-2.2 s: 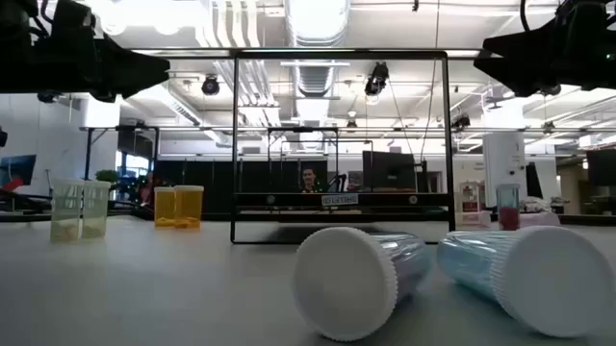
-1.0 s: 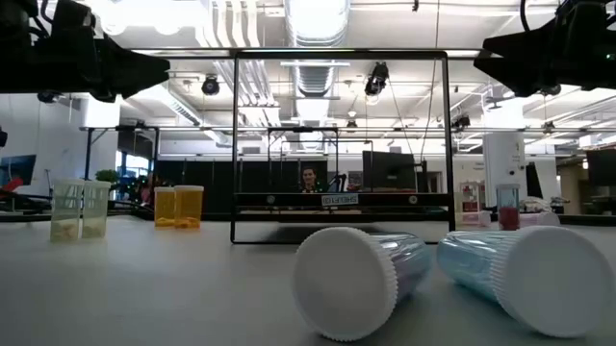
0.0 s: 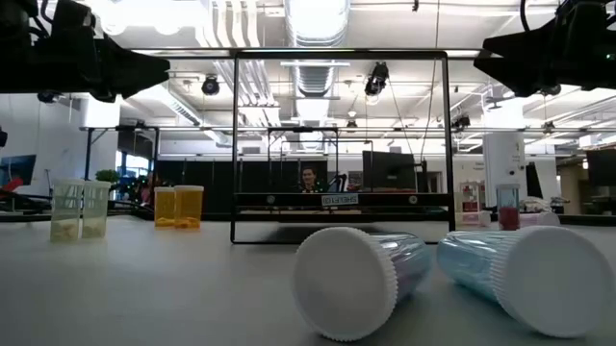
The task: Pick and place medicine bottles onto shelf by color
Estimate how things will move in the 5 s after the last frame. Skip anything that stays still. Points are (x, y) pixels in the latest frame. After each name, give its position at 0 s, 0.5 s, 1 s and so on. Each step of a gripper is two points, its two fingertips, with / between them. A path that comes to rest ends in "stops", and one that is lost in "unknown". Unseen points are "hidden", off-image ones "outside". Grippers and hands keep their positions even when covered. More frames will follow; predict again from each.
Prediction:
left gripper: (169, 77)/(170, 64) (169, 77)/(170, 64) (169, 77)/(170, 64) (169, 77)/(170, 64) (169, 77)/(170, 64) (169, 77)/(170, 64) (170, 78)/(170, 63) (170, 82)/(169, 58) (169, 85)/(169, 55) (162, 85)/(169, 57) (155, 85)/(170, 60)

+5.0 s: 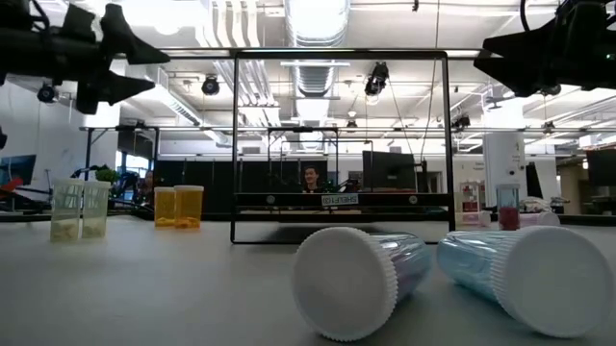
orange medicine bottle: (189, 207) (189, 207) (189, 207) (189, 207) (189, 207) (189, 207) (189, 207) (189, 207) (189, 207) (198, 201) (219, 189)
left gripper: (155, 85)/(170, 60) (176, 91)/(201, 75) (199, 118)/(227, 107) (223, 151)/(253, 144) (213, 168)/(248, 162) (195, 162)/(235, 157) (172, 170)/(216, 168) (168, 185)/(212, 183) (169, 198)/(208, 195) (181, 196)/(213, 193) (201, 185)/(235, 183)

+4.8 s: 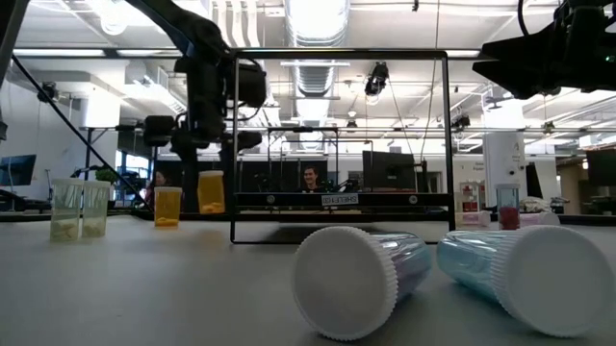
orange medicine bottle: (211, 192) (231, 184) (250, 175) (267, 172) (283, 171) (284, 174) (286, 176) stops
left gripper: (192, 188)/(227, 185) (215, 181)/(246, 179) (236, 172)/(264, 170) (255, 170)/(278, 168) (270, 166)/(292, 167) (271, 170)/(293, 170) (273, 172)/(295, 172) (268, 174)/(291, 174) (268, 176)/(294, 176) (268, 180)/(298, 180) (266, 185)/(302, 184)

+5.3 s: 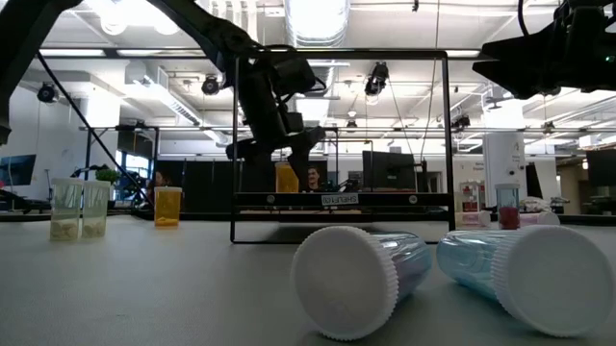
orange medicine bottle: (287, 181) (287, 181) (288, 181) (292, 180) (301, 175) (301, 179) stops
left gripper: (266, 187)/(305, 186) (267, 183)/(302, 178) (271, 179)/(302, 171) (275, 178)/(306, 170) (285, 171)/(315, 162) (283, 171)/(316, 161) (281, 171)/(318, 161) (280, 171)/(318, 160) (278, 175)/(317, 164) (277, 178)/(316, 168) (281, 181)/(311, 172)

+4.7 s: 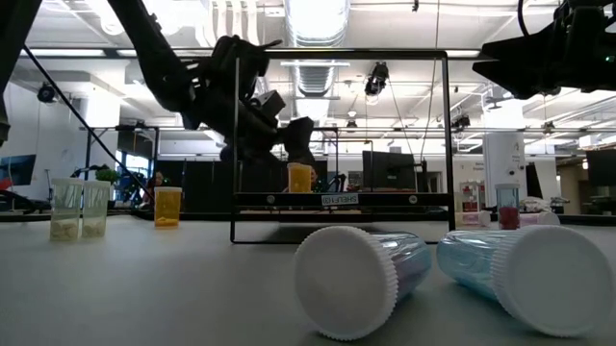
orange medicine bottle: (299, 181) (299, 181) (305, 181) (315, 181) (324, 181) (339, 167) hidden (342, 173) hidden (328, 183) (328, 183)
left gripper: (276, 180)/(316, 169) (284, 182)/(308, 174) (295, 182)/(313, 175) (308, 181)/(326, 175) (321, 180)/(339, 174) (336, 163)/(353, 159) outside (337, 168)/(354, 163) (331, 175)/(349, 171) (326, 180)/(344, 176) (323, 181)/(343, 177)

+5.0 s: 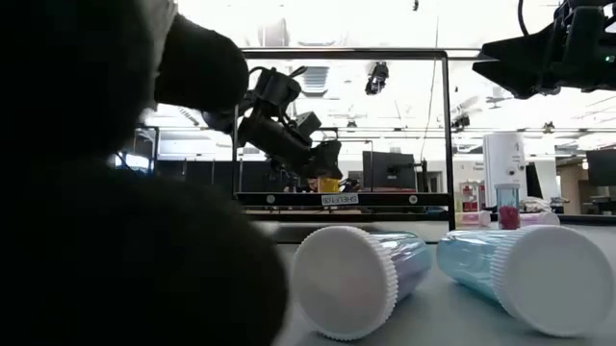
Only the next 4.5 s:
orange medicine bottle: hidden (167, 207) (167, 207) (167, 207) (167, 207) (167, 207) (167, 207) (181, 199) (198, 189) (215, 180)
left gripper: (323, 181)/(343, 177) (314, 170)/(343, 163) (288, 137)/(310, 135) (217, 150)/(245, 148) (180, 165)/(211, 162) (167, 180)/(198, 177) (153, 196)/(185, 191) (164, 195)/(195, 191) (182, 190)/(212, 186) (200, 185)/(229, 182)

